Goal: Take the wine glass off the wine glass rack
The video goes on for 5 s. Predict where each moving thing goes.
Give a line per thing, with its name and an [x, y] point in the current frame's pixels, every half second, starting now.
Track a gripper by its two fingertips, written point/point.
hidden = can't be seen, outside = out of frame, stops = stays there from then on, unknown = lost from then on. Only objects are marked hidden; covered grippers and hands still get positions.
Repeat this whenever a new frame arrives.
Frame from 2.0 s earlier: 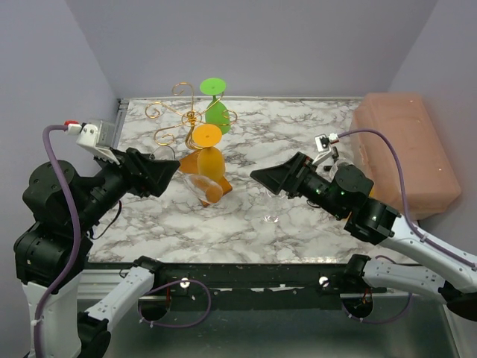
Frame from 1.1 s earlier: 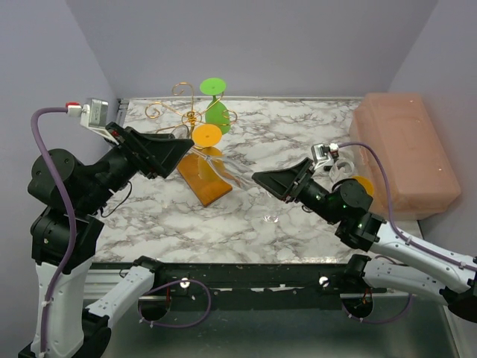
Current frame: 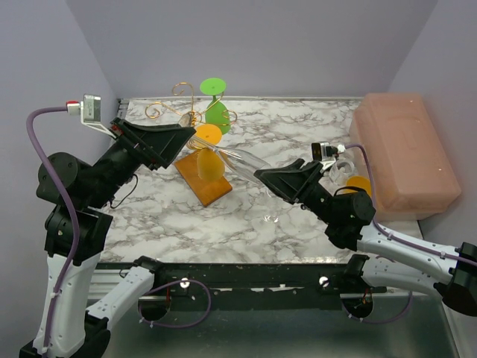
clear wine glass: [233, 155] [237, 155] [245, 152] [272, 130] [294, 112] [288, 115] [300, 132] hidden hidden [301, 173] [296, 177]
robot's left gripper: [182, 124]/[192, 125] [184, 124]/[193, 124] [184, 124]/[197, 125] [180, 121]/[200, 123] [153, 119]/[184, 121] [126, 129]/[161, 125] [110, 139]/[146, 130] [103, 142]/[138, 132] stops
robot's right gripper: [262, 174]/[256, 172] [263, 172]/[262, 172] [269, 166]/[268, 165] [275, 154]/[275, 154] [313, 121]/[314, 121] [291, 121]/[294, 121] [300, 135]/[303, 136] [300, 164]/[303, 163] [298, 183]/[301, 183] [299, 176]/[302, 176] [292, 178]/[294, 178]

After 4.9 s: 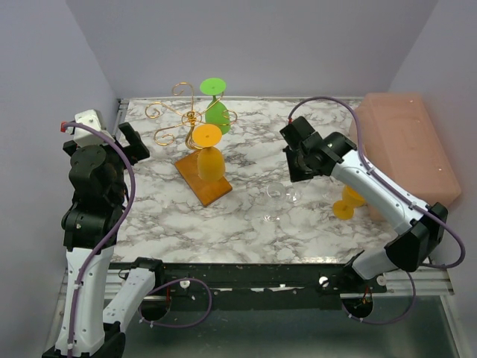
robot's left gripper: [102, 143]/[136, 132] [104, 143]/[138, 132] [108, 142]/[140, 132] [125, 135]/[157, 132] [155, 131]/[185, 138] [169, 127]/[197, 138] [174, 123]/[203, 132] [185, 120]/[215, 130] [189, 126]/[221, 137] [193, 126]/[224, 138] [194, 127]/[223, 138]
robot's right gripper: [293, 179]/[296, 178] [284, 177]/[297, 174] [285, 162]/[302, 158] [282, 155]/[311, 151] [291, 152]/[322, 151] [293, 155]/[321, 158] [292, 142]/[317, 152] [295, 139]/[319, 144] [285, 152]/[309, 151] [282, 158]/[305, 155] [279, 160]/[303, 157]

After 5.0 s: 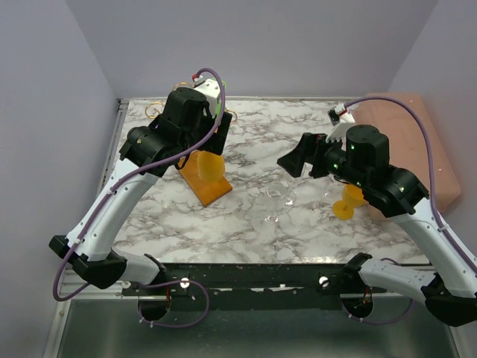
orange wine glass: [209, 154] [209, 153] [209, 150] [210, 152] [211, 153] [206, 154] [198, 152] [201, 145] [207, 141] [218, 144] [229, 144]
robot's left gripper: [195, 127]/[222, 138] [198, 127]/[222, 136] [197, 124]/[221, 133] [198, 124]/[222, 133] [201, 129]/[224, 140] [195, 132]/[218, 143] [184, 130]/[209, 140] [185, 120]/[211, 129] [192, 114]/[217, 124] [205, 118]/[229, 129] [214, 119]/[237, 130]

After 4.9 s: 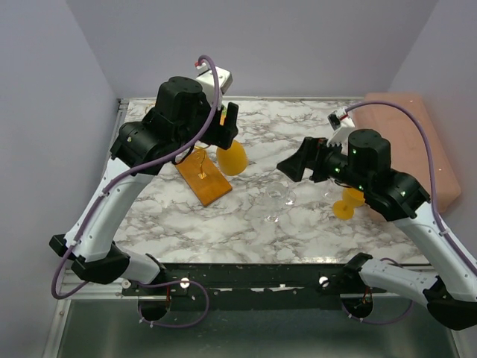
orange wine glass: [227, 145] [240, 136] [258, 140] [267, 142] [271, 140] [275, 138] [278, 138] [274, 134] [268, 127] [258, 153] [249, 183]
robot's left gripper: [213, 120]/[236, 130] [215, 111]/[238, 120] [225, 114]/[245, 122] [228, 116]/[245, 122] [226, 115]/[240, 120] [224, 111]/[237, 115] [219, 111]/[238, 113] [195, 109]/[223, 113] [144, 112]/[177, 109] [126, 126]/[159, 119] [117, 131]/[149, 121]
robot's right gripper: [279, 165]/[301, 162] [290, 149]/[309, 152] [295, 148]/[307, 147] [290, 151]/[295, 146] [290, 154]/[288, 146] [288, 151]/[287, 148] [290, 149]/[290, 149] [288, 144]/[288, 143] [278, 133]/[278, 133] [266, 150]/[266, 150] [244, 183]/[245, 183]

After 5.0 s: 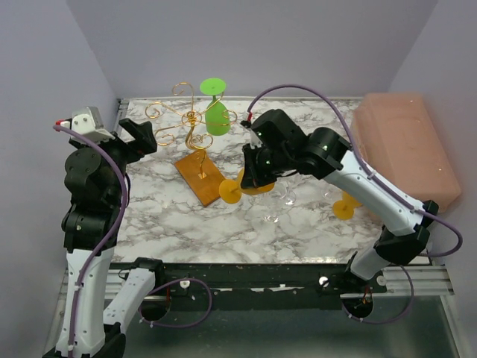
orange wine glass: [249, 183] [248, 202] [245, 216] [243, 221] stops
robot's left gripper: [117, 131]/[148, 121] [112, 133]/[142, 121] [111, 134]/[140, 121] [110, 134]/[139, 121] [110, 134]/[139, 121] [113, 134]/[142, 122] [121, 129]/[150, 121] [136, 122]/[165, 121] [157, 115]/[184, 120] [163, 61]/[194, 69] [184, 67]/[213, 72]
robot's right gripper: [244, 184]/[245, 184] [240, 204]/[240, 204] [237, 219]/[237, 219] [232, 228]/[239, 223] [218, 226]/[239, 212] [207, 208]/[234, 195] [213, 198]/[244, 188] [245, 160]/[276, 153] [236, 123]/[272, 115] [255, 93]/[291, 89] [270, 102]/[305, 98]

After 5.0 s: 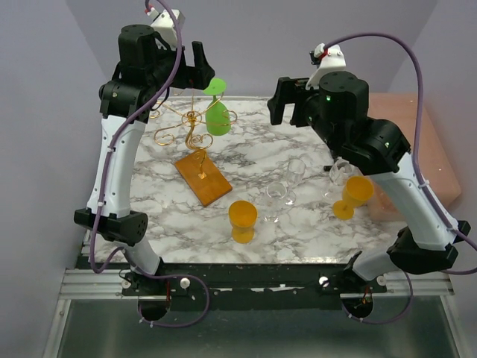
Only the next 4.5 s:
green wine glass: [216, 110] [216, 110] [216, 110] [217, 109] [217, 109] [217, 109] [216, 110] [215, 109] [212, 107] [210, 101]
robot's left gripper: [184, 67]/[213, 71] [190, 67]/[219, 72] [197, 74]/[224, 79] [199, 78]/[226, 83] [202, 79]/[228, 84] [204, 81]/[230, 86] [205, 84]/[229, 89] [205, 84]/[227, 88] [201, 81]/[223, 86] [197, 77]/[219, 80]
robot's right gripper: [270, 101]/[305, 98] [272, 118]/[305, 114] [272, 123]/[304, 119] [271, 124]/[303, 120] [270, 125]/[302, 121] [269, 128]/[300, 123] [267, 129]/[299, 124] [267, 130]/[298, 125] stops

